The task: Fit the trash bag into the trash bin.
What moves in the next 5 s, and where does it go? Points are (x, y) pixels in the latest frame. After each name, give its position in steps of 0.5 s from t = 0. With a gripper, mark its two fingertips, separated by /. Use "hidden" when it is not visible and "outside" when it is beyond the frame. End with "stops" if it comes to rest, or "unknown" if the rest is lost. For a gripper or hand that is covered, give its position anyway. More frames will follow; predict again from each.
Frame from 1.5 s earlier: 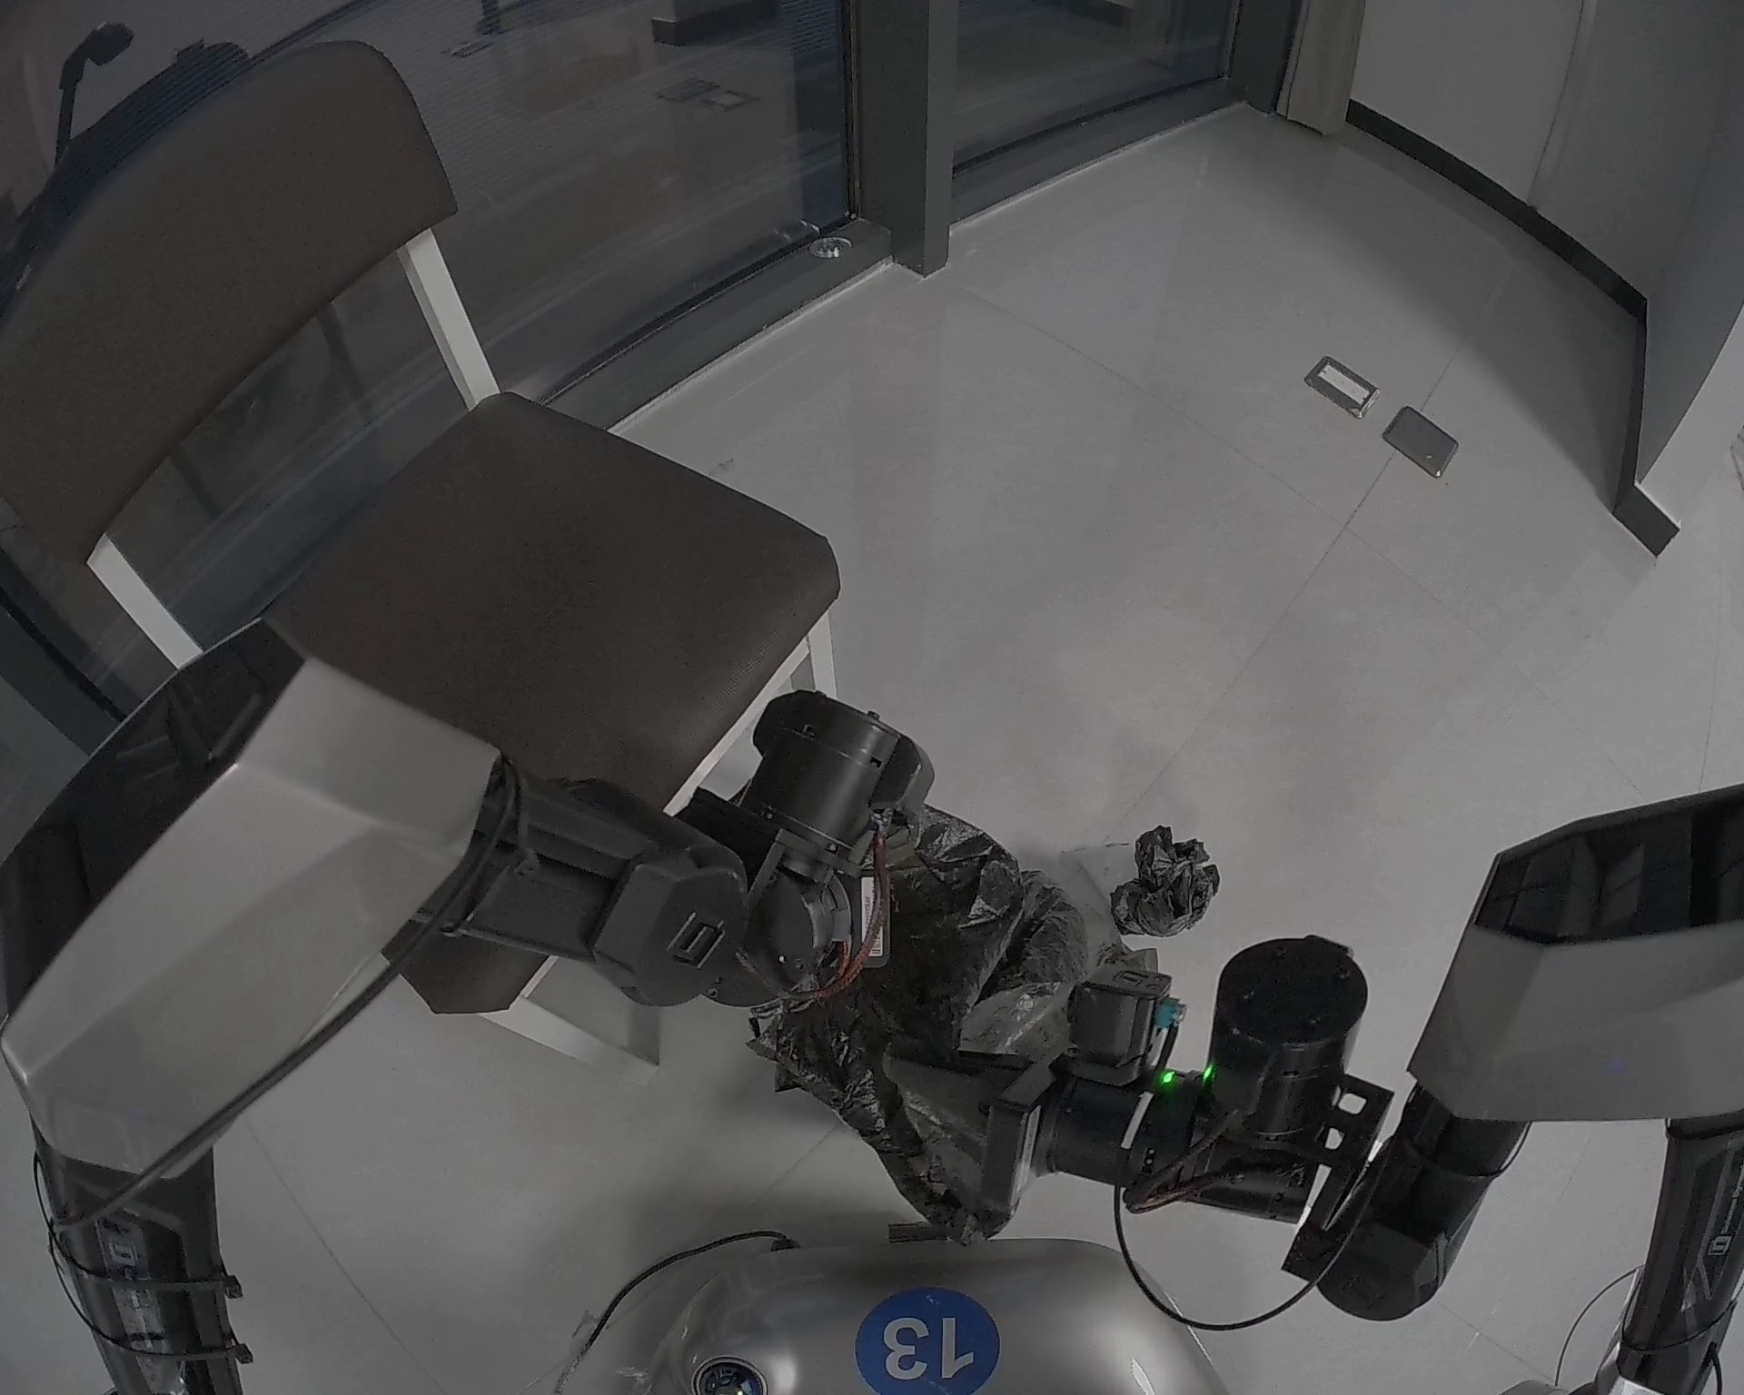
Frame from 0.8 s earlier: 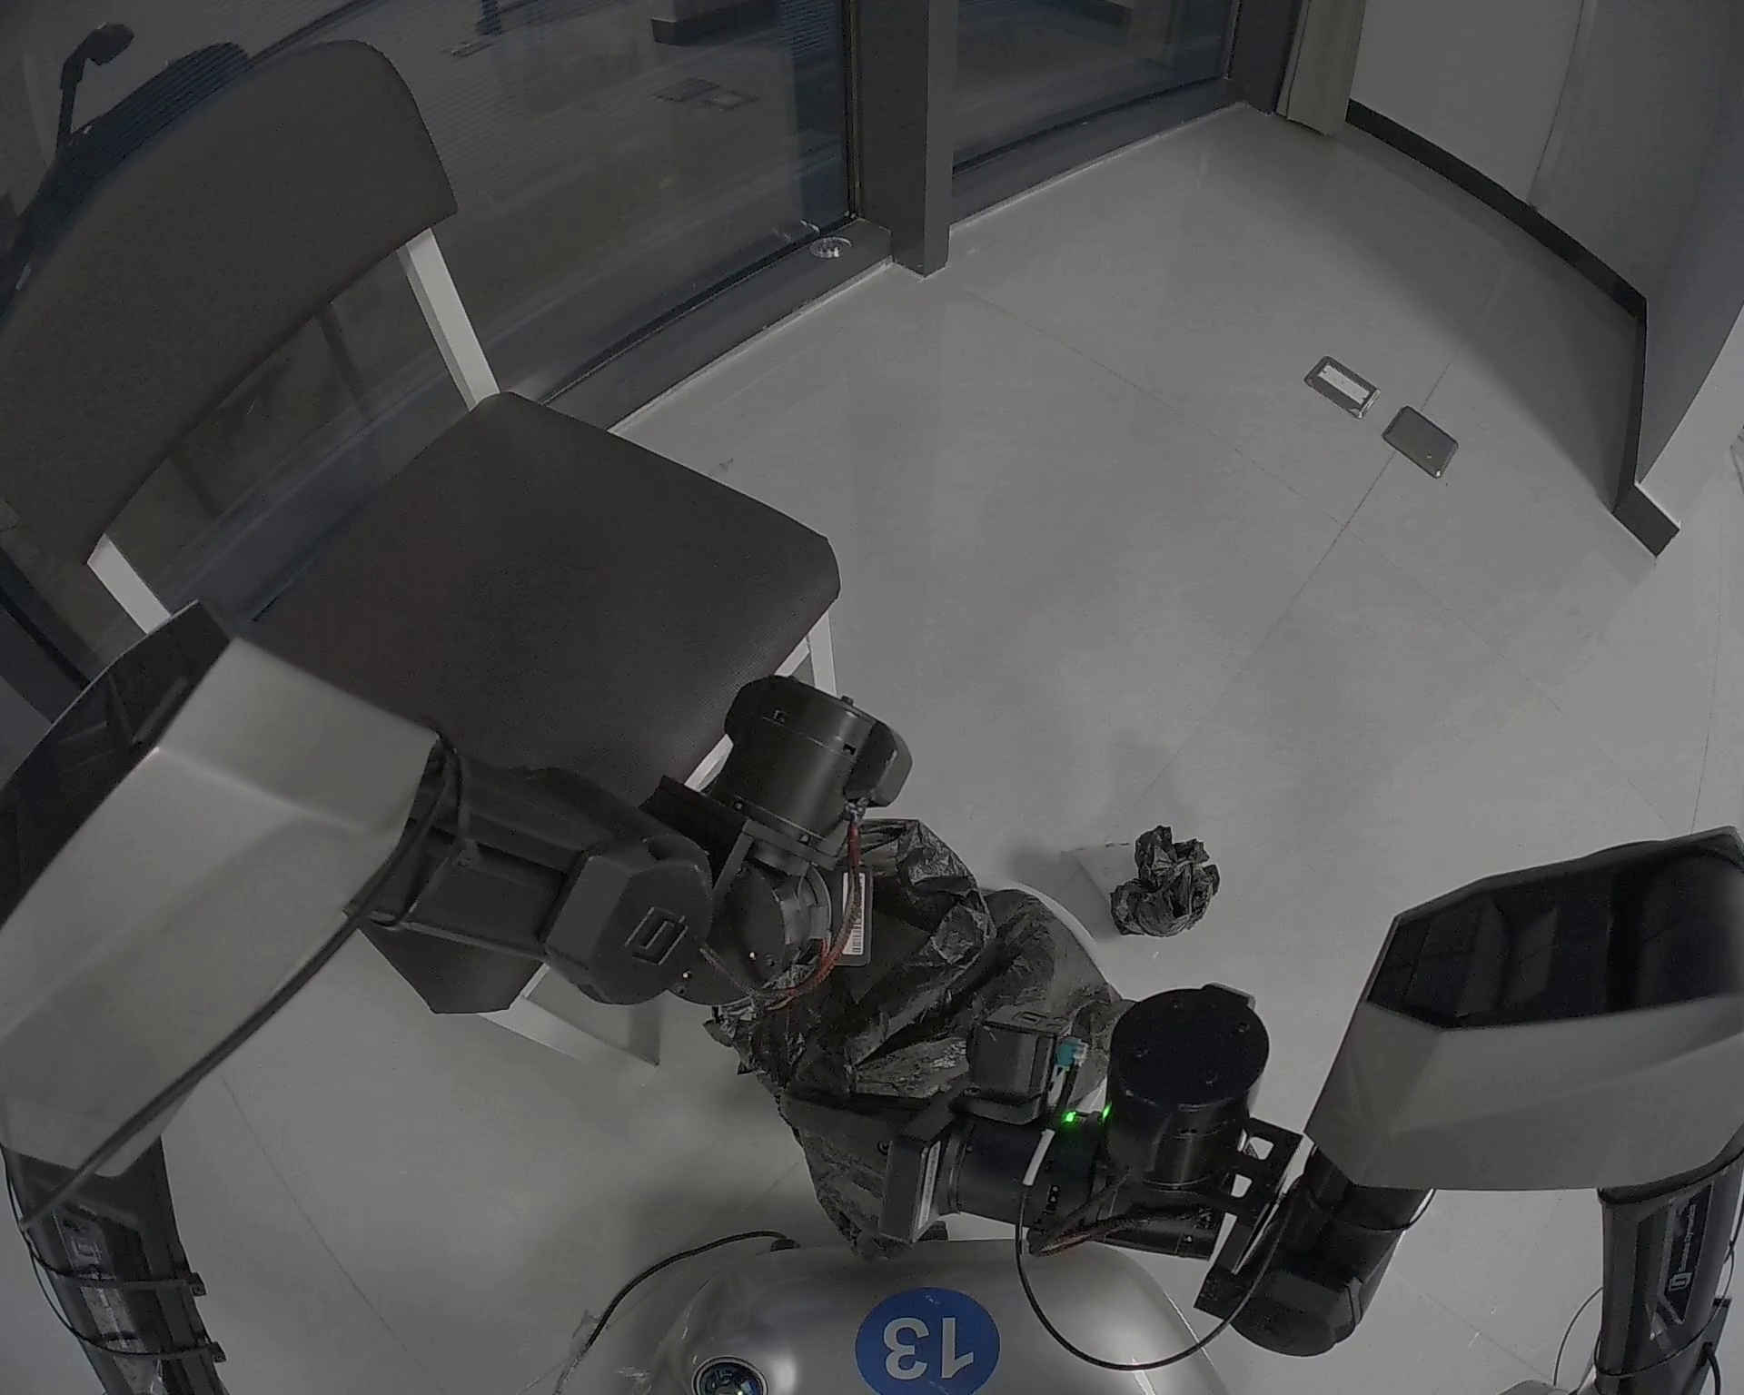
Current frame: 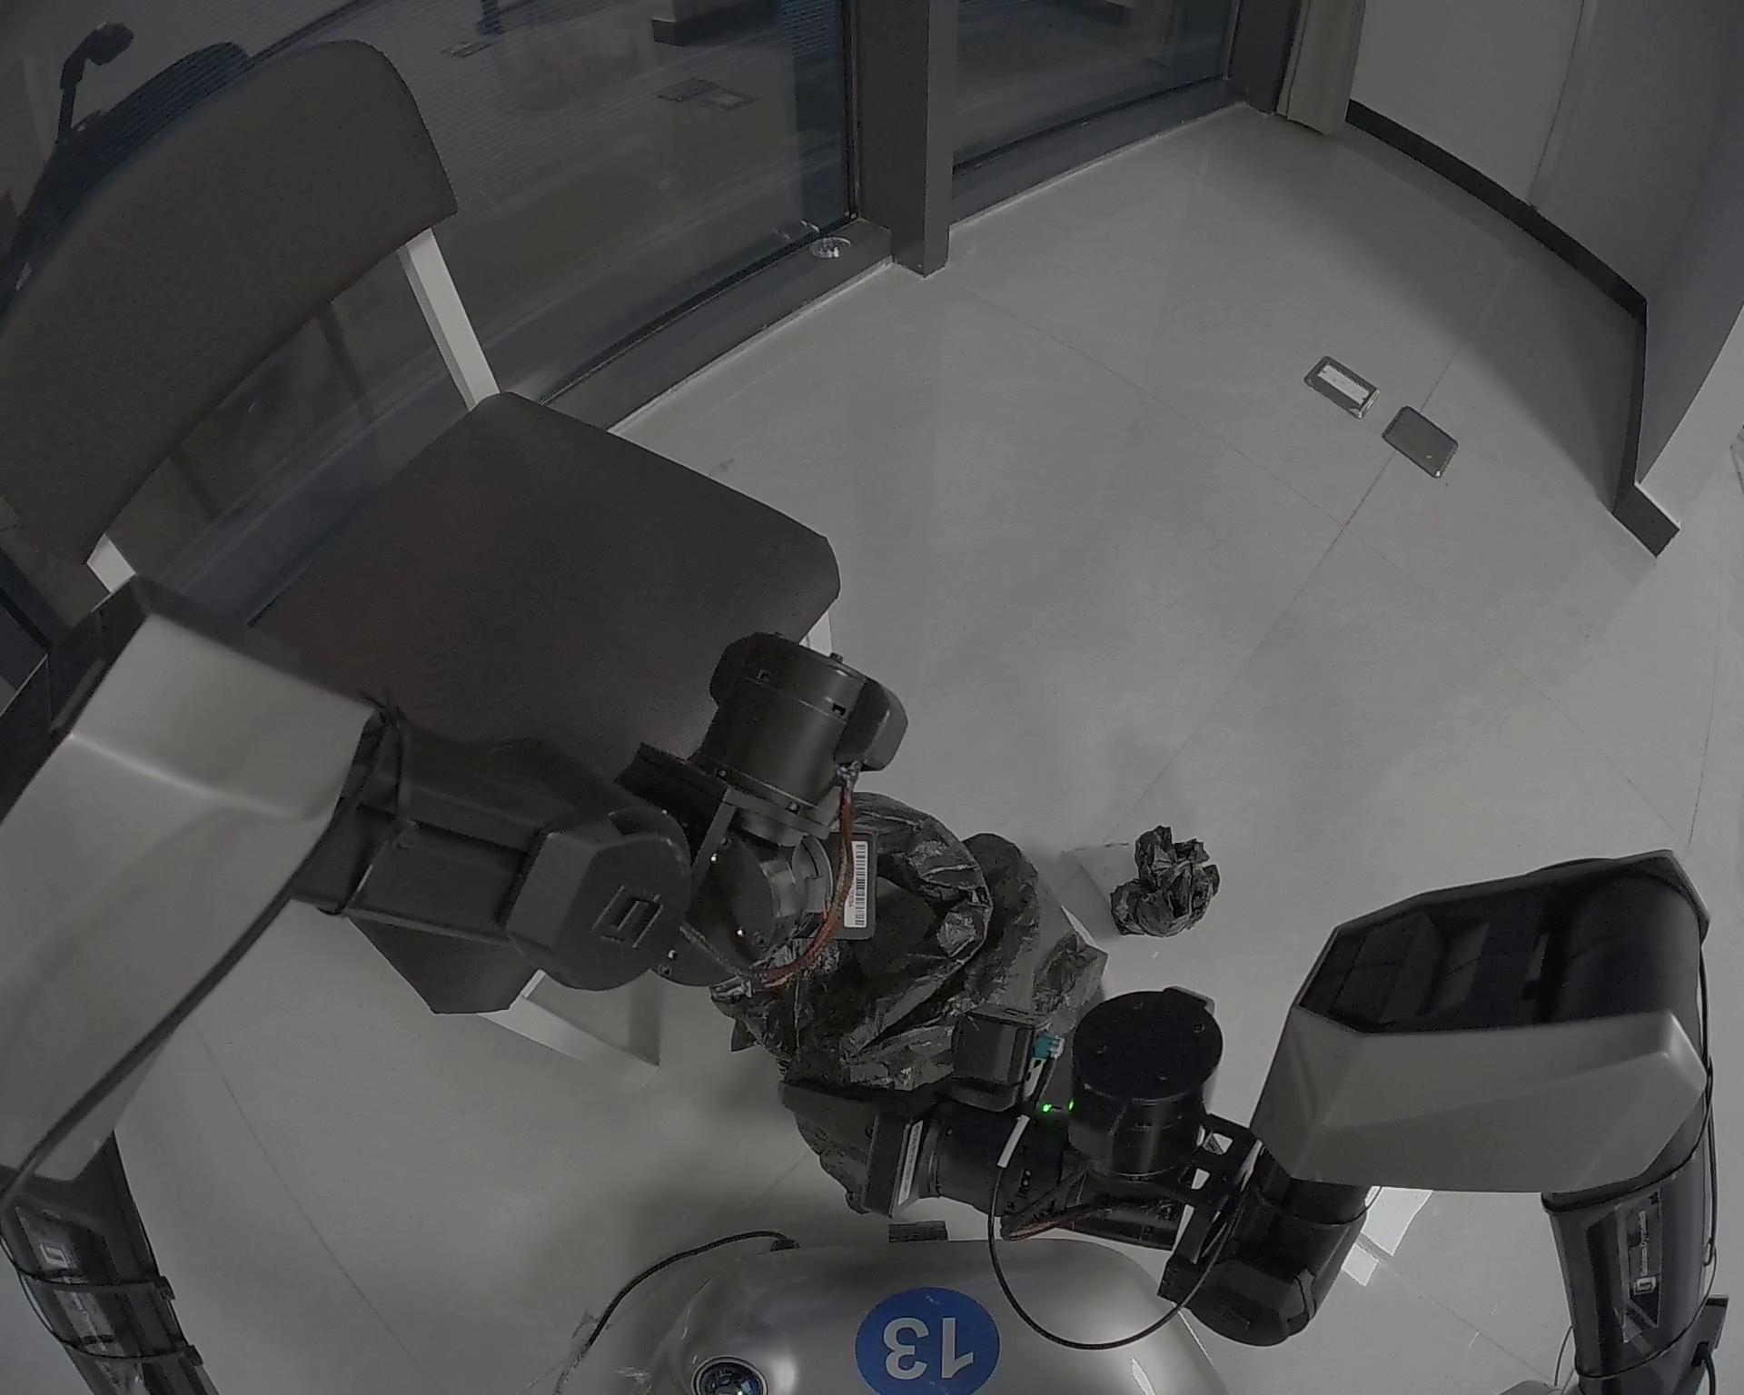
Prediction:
black trash bag: (907, 989) (925, 1007) (943, 1024) (973, 1033) (948, 1041) (943, 1049) (941, 1056) (944, 1059) (961, 1042) (987, 1012) (995, 1009)
robot's left gripper: (799, 870)/(806, 871) (846, 894)/(853, 894) (882, 932)/(889, 933) (882, 970)/(888, 971) (858, 1025)/(865, 1027) (849, 1048)/(856, 1050) (831, 1087)/(838, 1089) (839, 1079)/(846, 1081) (863, 1016)/(869, 1017) (874, 981)/(881, 982) (849, 987)/(856, 988)
robot's right gripper: (783, 1090)/(787, 1088) (819, 1091)/(823, 1091) (919, 1085)/(924, 1084) (1036, 999)/(1040, 999) (941, 1111)/(946, 1110) (985, 1188)/(990, 1187) (998, 1214)/(1003, 1212) (1001, 1172)/(1006, 1171) (1015, 1097)/(1020, 1096) (1059, 985)/(1064, 985) (1101, 968)/(1105, 968)

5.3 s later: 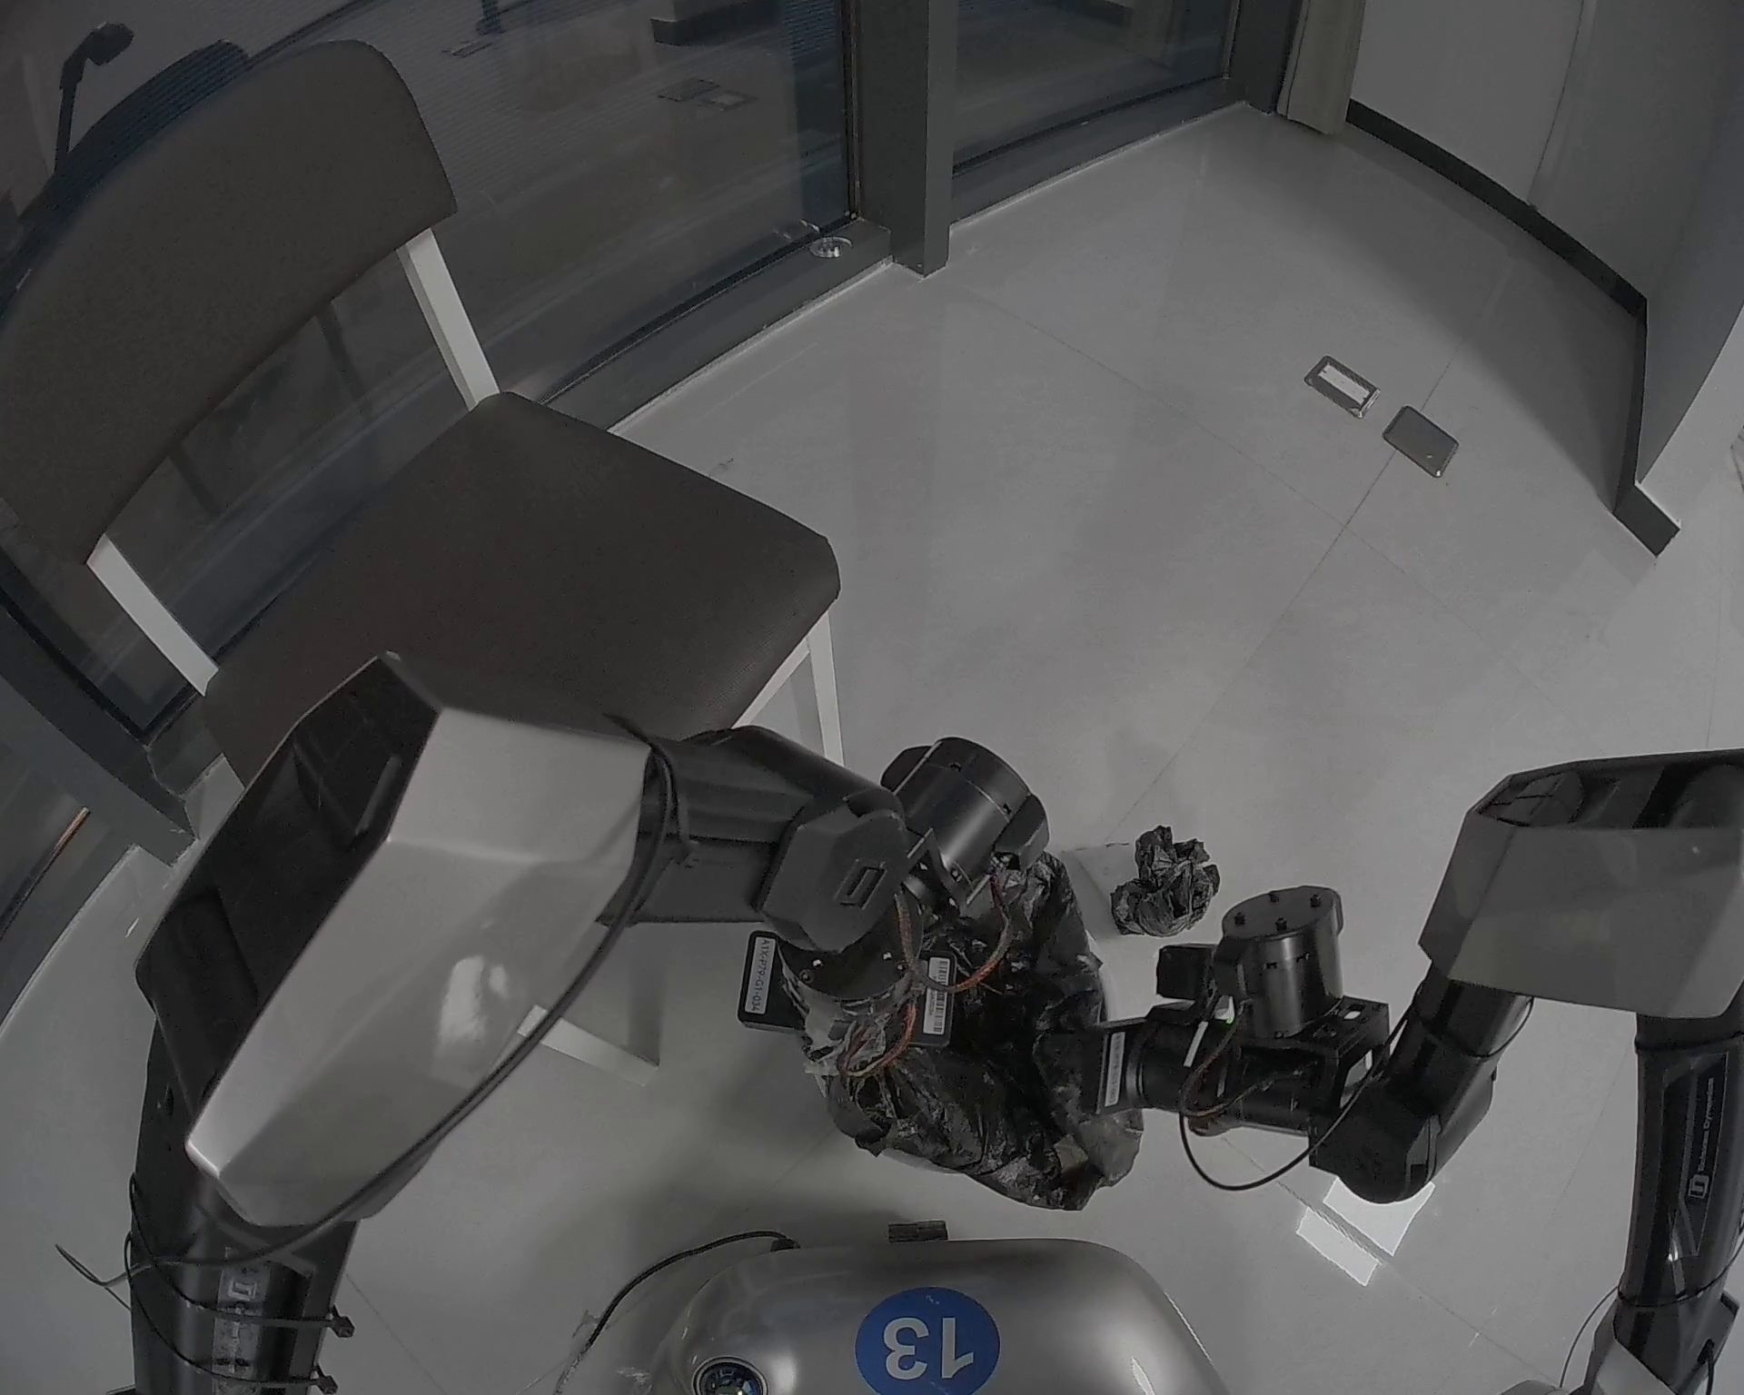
black trash bag: (984, 1030) (956, 1048) (986, 1019) (996, 984) (997, 960) (995, 977) (998, 980) (984, 979) (966, 1000) (964, 1008) (962, 1016)
robot's left gripper: (854, 1016)/(861, 1017) (843, 1034)/(850, 1035) (863, 1029)/(870, 1030) (834, 989)/(841, 990) (810, 949)/(817, 949) (818, 983)/(825, 983) (839, 1001)/(845, 1001) (807, 960)/(813, 960) (796, 995)/(802, 994) (749, 1015)/(777, 1016) (703, 1009)/(852, 1014)
robot's right gripper: (1048, 1038)/(1053, 1038) (971, 1104)/(976, 1104) (1080, 978)/(1084, 980) (1133, 918)/(1138, 919) (1155, 855)/(1160, 855) (1122, 895)/(1127, 894) (1143, 915)/(1147, 915) (1109, 887)/(1184, 884) (1083, 893)/(1186, 885) (1053, 901)/(1160, 887) (1045, 904)/(1153, 889)

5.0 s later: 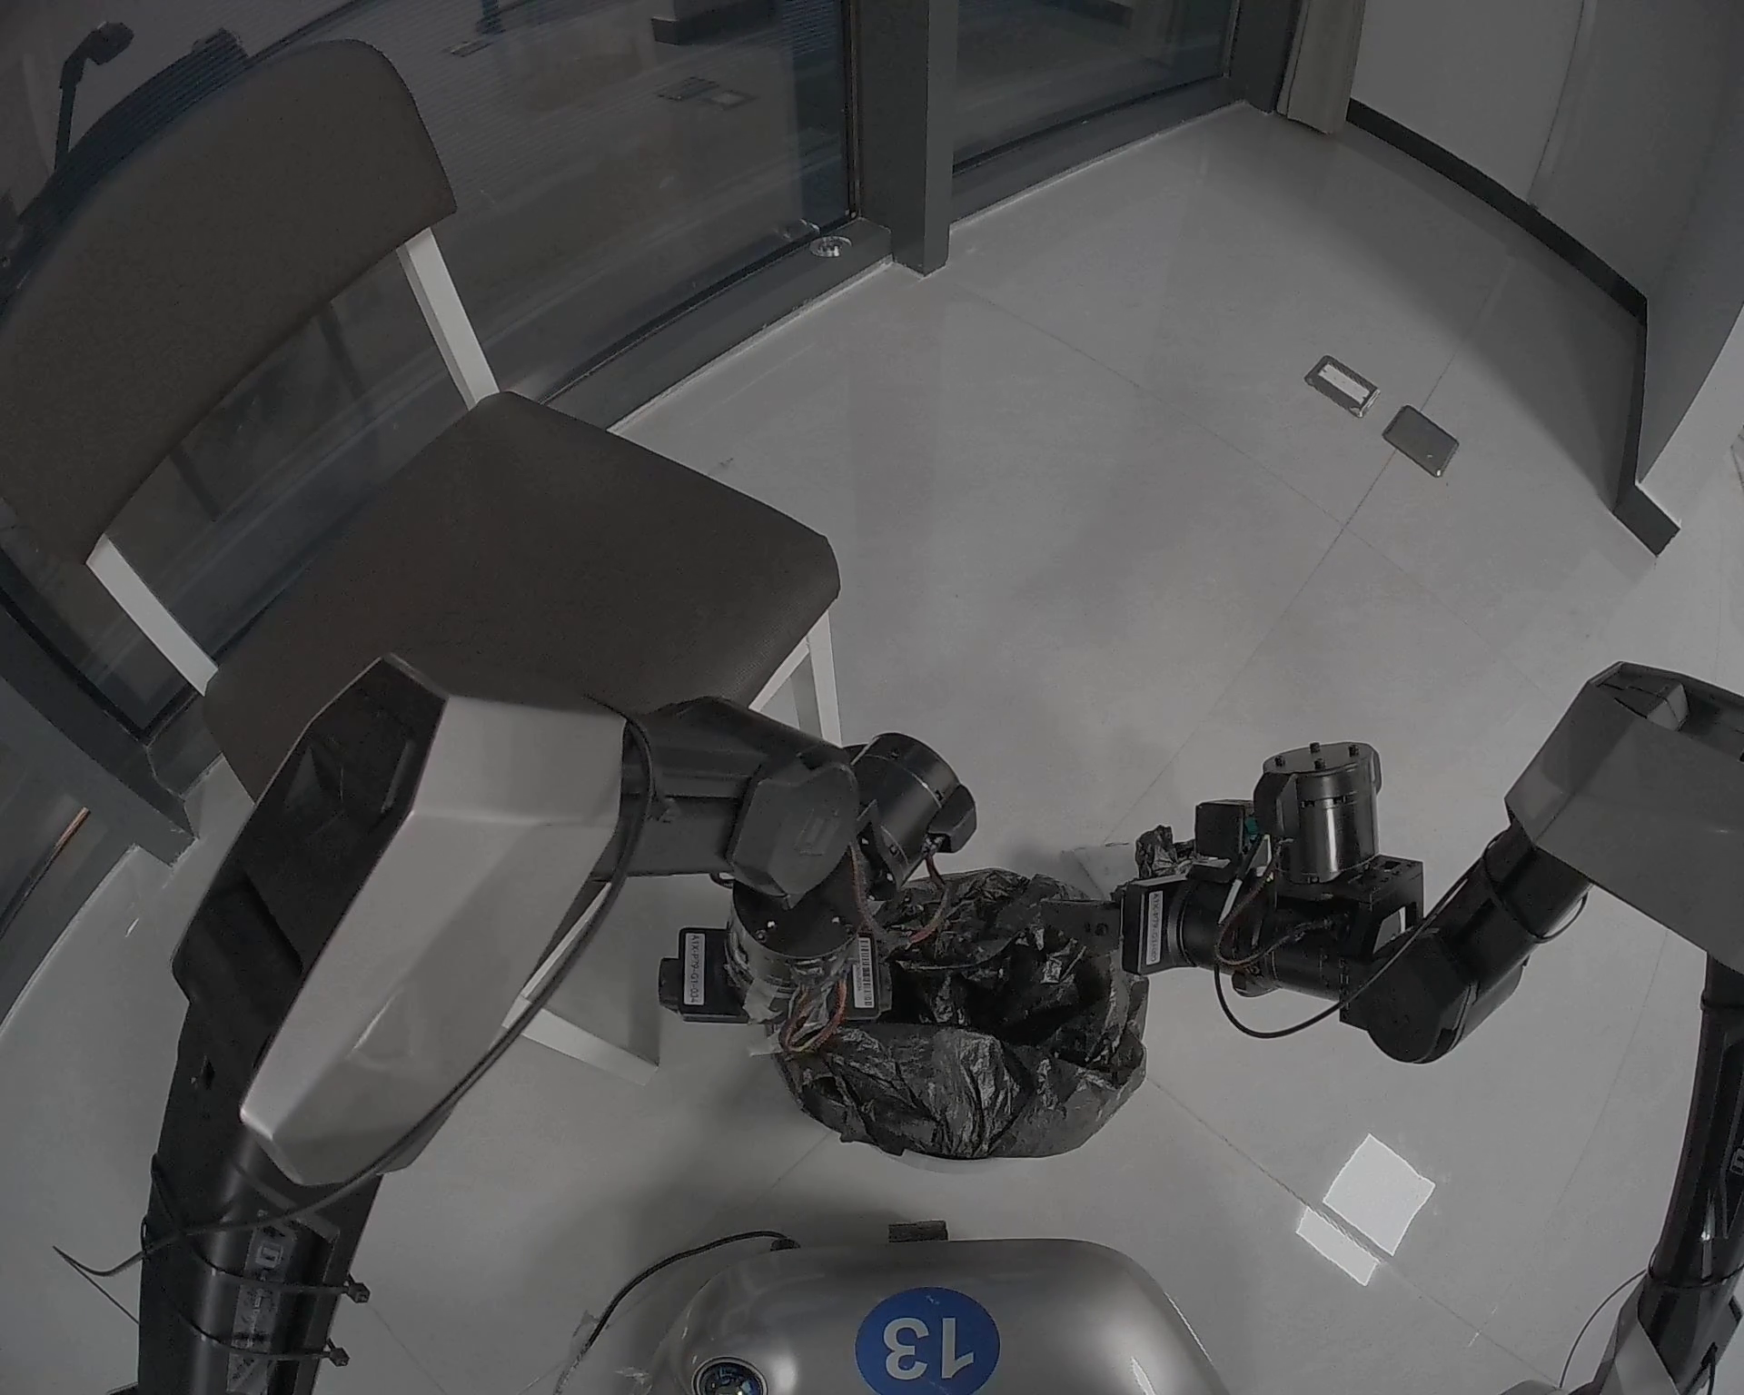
black trash bag: (962, 1016) (955, 969) (948, 928) (940, 899) (945, 922) (950, 967) (949, 984) (946, 986) (942, 994) stops
robot's left gripper: (703, 1009)/(852, 1014) (758, 995)/(926, 1000) (768, 952)/(944, 954) (757, 915)/(937, 912) (758, 904)/(940, 899) (754, 894)/(937, 887) stops
robot's right gripper: (1045, 904)/(1153, 889) (1017, 940)/(1128, 917) (993, 946)/(1099, 900) (962, 969)/(1052, 907) (983, 994)/(1072, 934) (987, 984)/(1076, 928) (950, 1035)/(1036, 977) (938, 1049)/(1023, 999) (972, 1049)/(976, 1046) (928, 1123)/(932, 1119) (866, 1173)/(919, 1124)

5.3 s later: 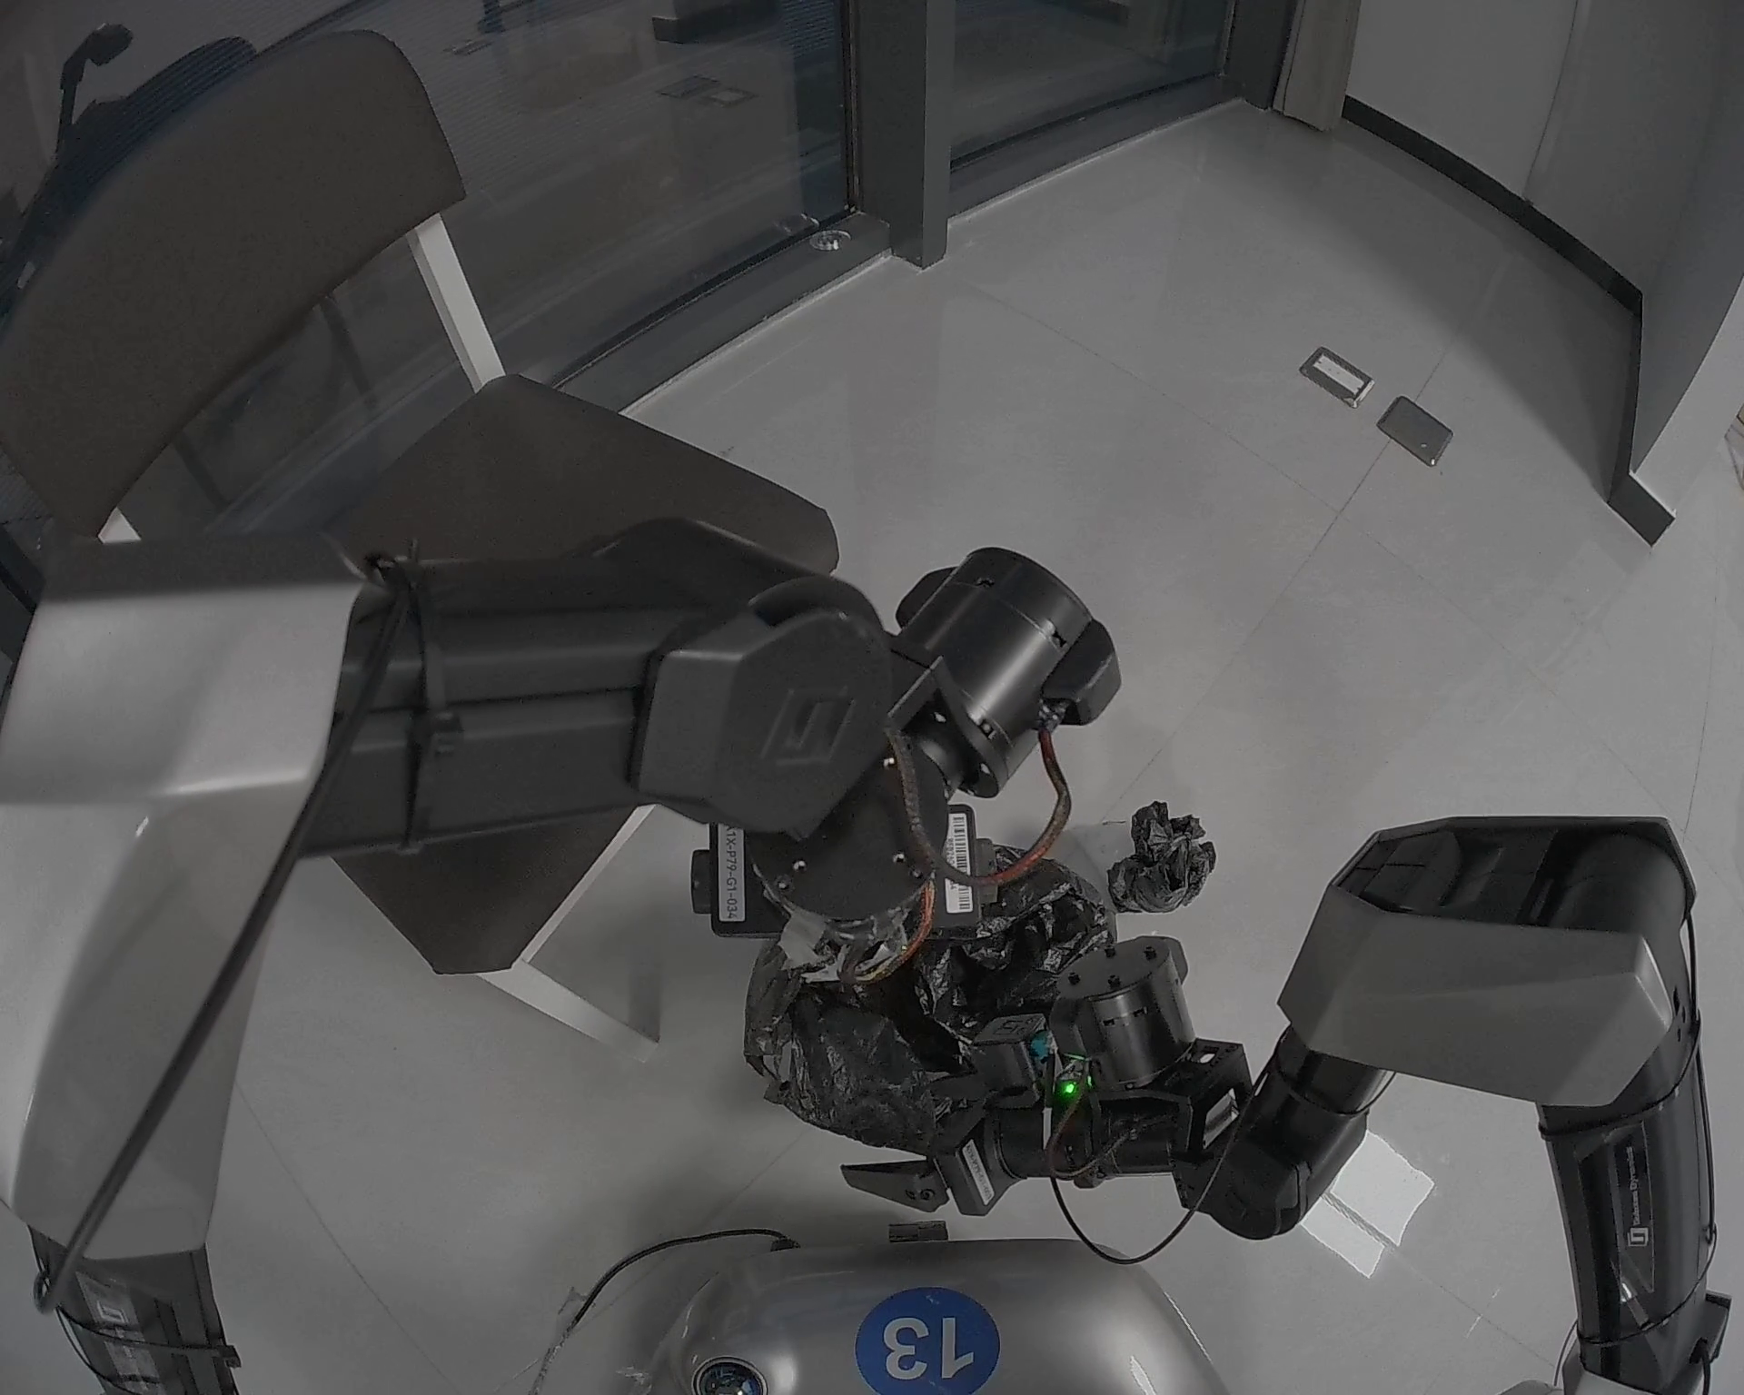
black trash bag: (937, 1003) (937, 1000) (936, 1000) (932, 1000) (927, 999) (928, 996) (931, 993) (932, 1000) (934, 1041) (935, 1066) (935, 1067)
robot's left gripper: (760, 896)/(949, 891) (767, 907)/(957, 902) (781, 919)/(973, 913) (783, 920)/(974, 914) (779, 921)/(971, 917) (769, 942)/(959, 956) (797, 994)/(974, 1037) (862, 1023)/(1045, 1058) (848, 1031)/(1039, 1065) (837, 1035)/(1030, 1065) (820, 1020)/(1019, 1047)
robot's right gripper: (846, 1169)/(932, 1091) (882, 1088)/(969, 1022) (885, 1095)/(917, 1069) (860, 1086)/(864, 1083) (806, 1110)/(827, 1089) (799, 1092)/(887, 1014) (1034, 967)/(1130, 909) (1098, 977)/(1193, 918) (1059, 1009)/(1154, 939) (1045, 1049)/(1116, 930) (989, 1085)/(1050, 973)

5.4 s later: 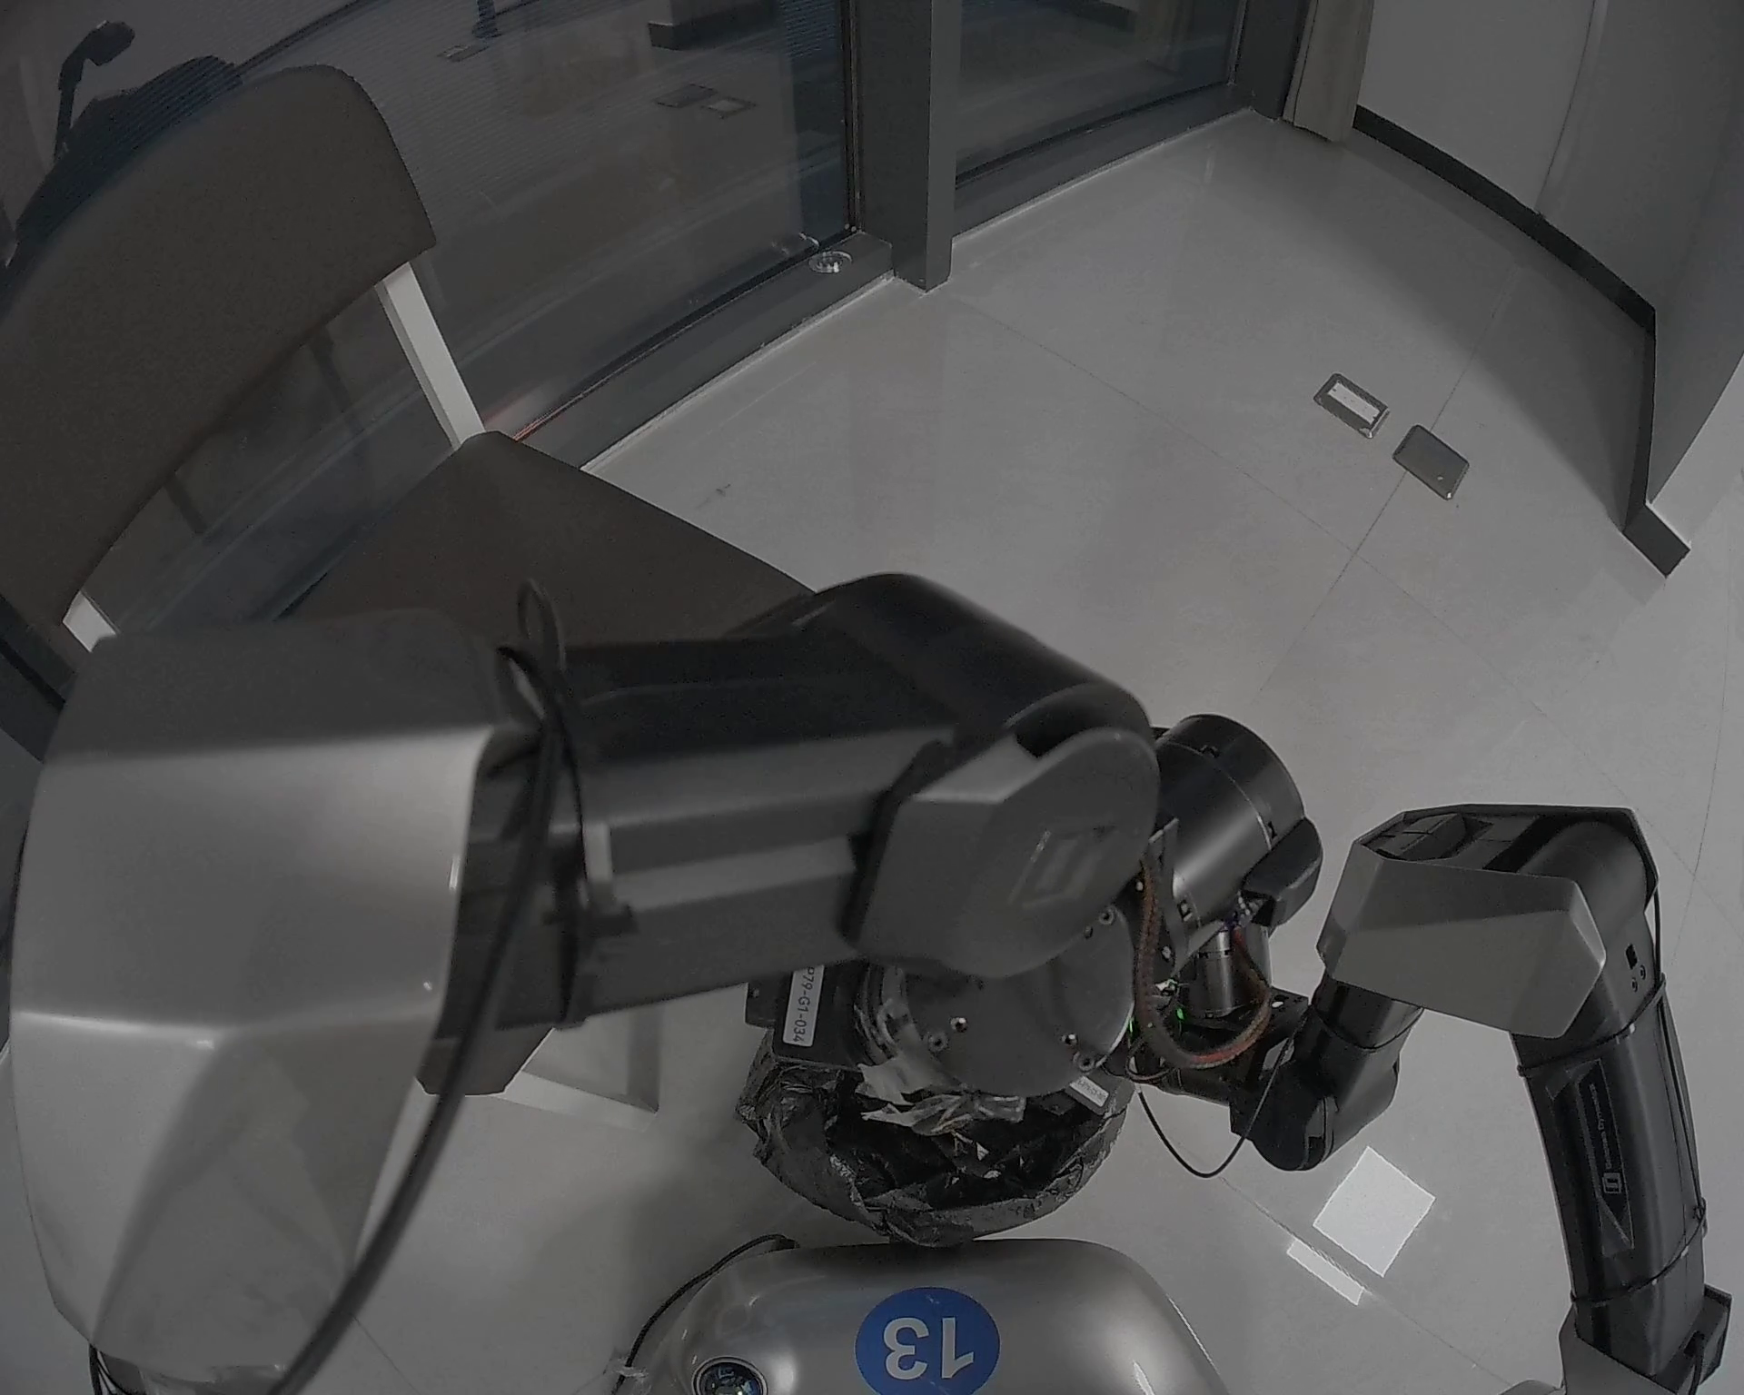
black trash bag: (935, 1068) (935, 1068) (939, 1066) (940, 1064) (940, 1063) (940, 1063) (940, 1046) (935, 995) (932, 963) stops
robot's left gripper: (802, 1010)/(1006, 1038) (800, 1006)/(1005, 1035) (800, 1006)/(1005, 1034) (797, 1011)/(1003, 1040) (798, 1014)/(1005, 1041) (813, 1043)/(1019, 1077) (806, 1131)/(1019, 1152) (621, 1082)/(854, 1122) (534, 847)/(742, 993) (684, 745)/(773, 923) (571, 935)/(653, 1093)
robot's right gripper: (996, 1062)/(1061, 954) (1023, 1016)/(1048, 977) (1029, 977)/(1032, 972) (1048, 870)/(1052, 865) (1003, 924)/(1092, 830) (1077, 1067)/(1171, 975) (1207, 1122)/(1314, 1034) (1218, 1113)/(1328, 1028) (1220, 1103)/(1331, 1016) (1214, 1092)/(1327, 1000) (1209, 1091)/(1322, 996)

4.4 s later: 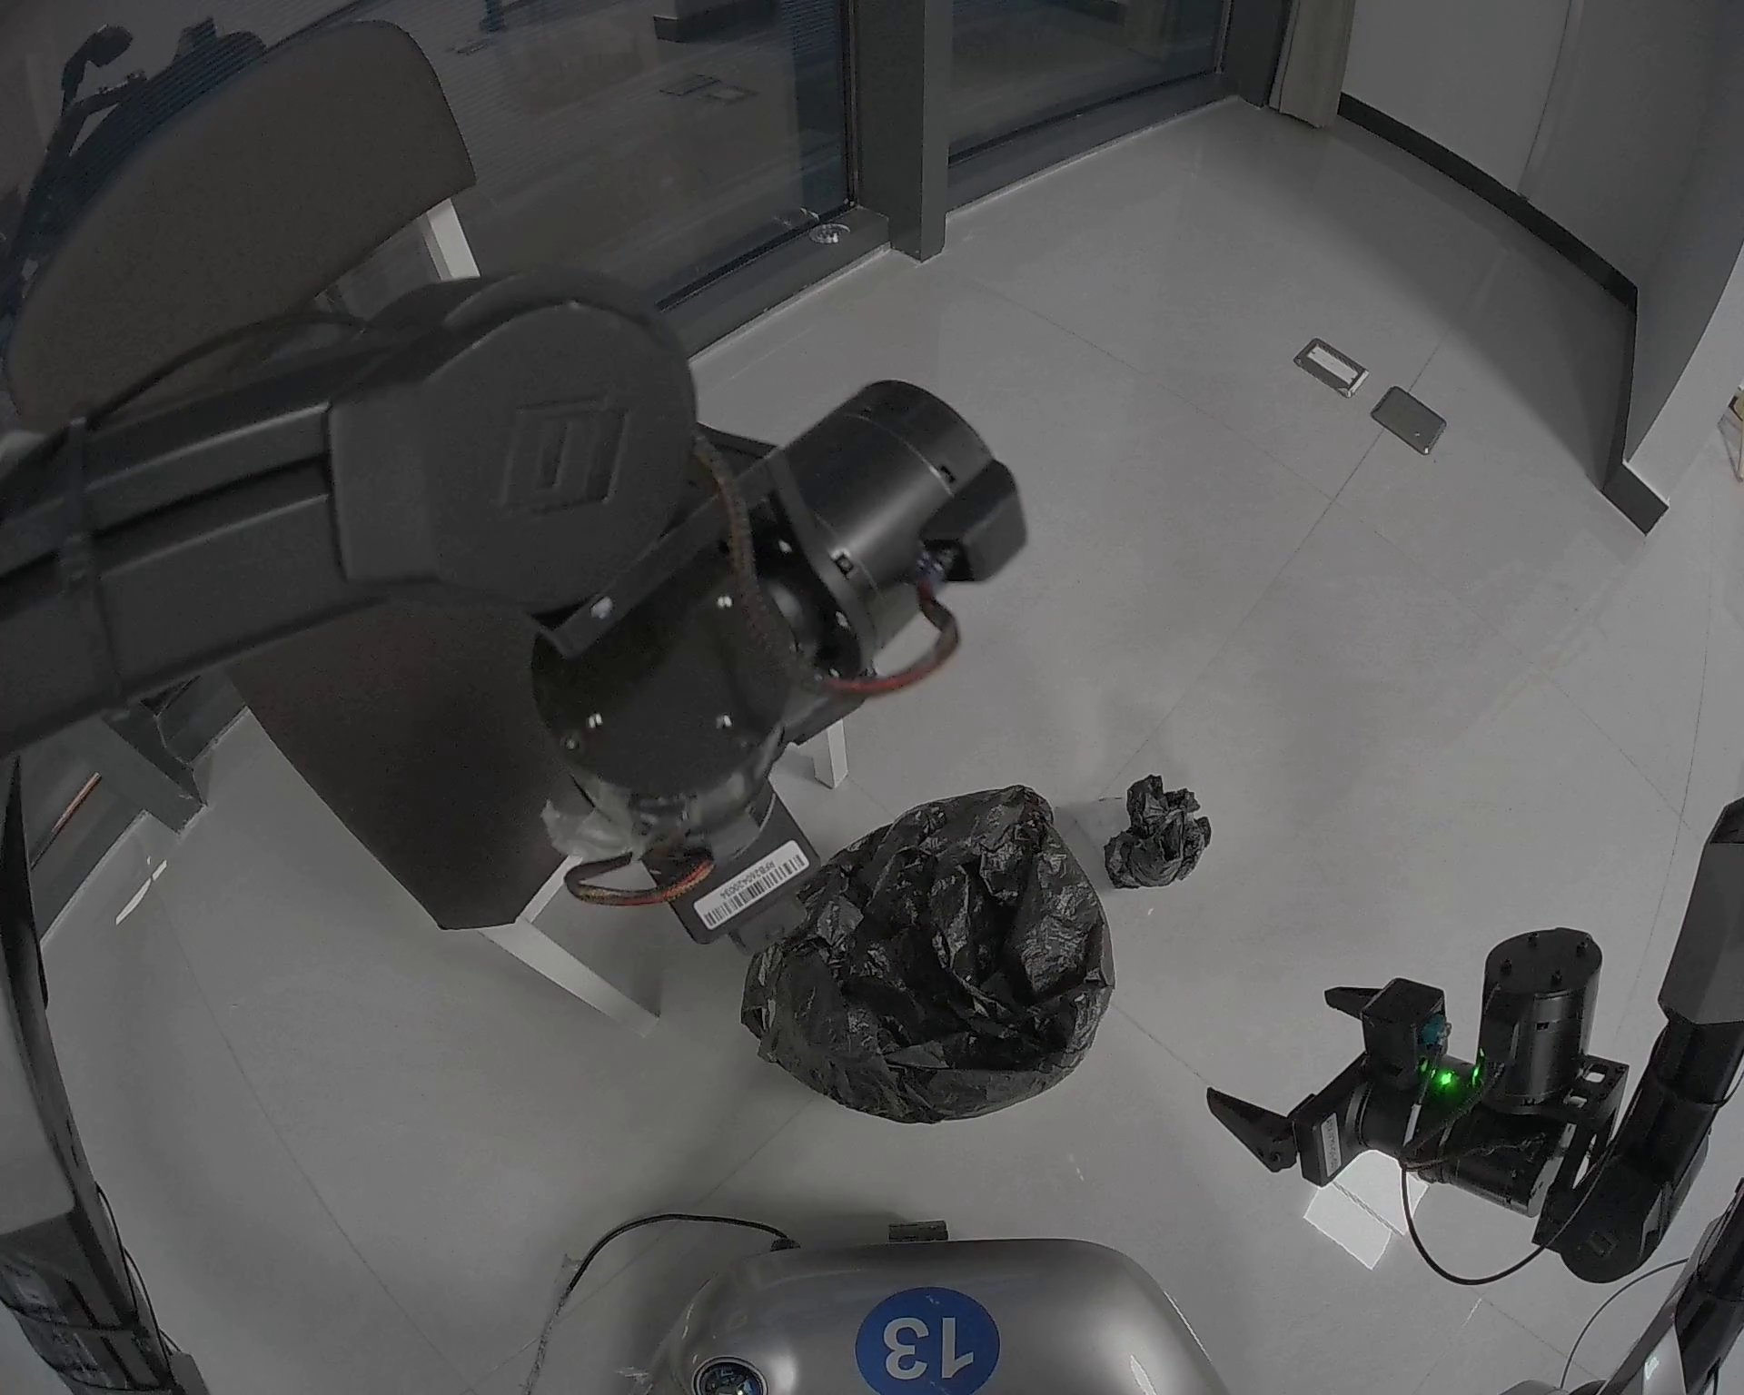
black trash bag: (932, 956) (932, 956) (932, 956) (932, 956) (932, 956) (932, 956) (932, 956) (888, 962) (834, 979) (810, 1023) (809, 1046)
robot's left gripper: (640, 729)/(754, 911) (634, 872)/(705, 1031) (481, 974)/(653, 1103) (428, 776)/(635, 875) (114, 899)/(270, 948) (48, 1175)/(167, 1223) (105, 1246)/(236, 1324) (104, 1247)/(236, 1326) (100, 1247)/(230, 1320) stops
robot's right gripper: (1214, 1094)/(1327, 1003) (1210, 1090)/(1323, 996) (1205, 1107)/(1317, 1010) (1201, 1127)/(1312, 1029) (1200, 1134)/(1310, 1037) (1200, 1084)/(1318, 998) (1229, 1045)/(1355, 978) (1238, 1042)/(1363, 976) (1244, 1051)/(1369, 985) (1238, 1052)/(1363, 986) (1142, 941)/(1264, 893)

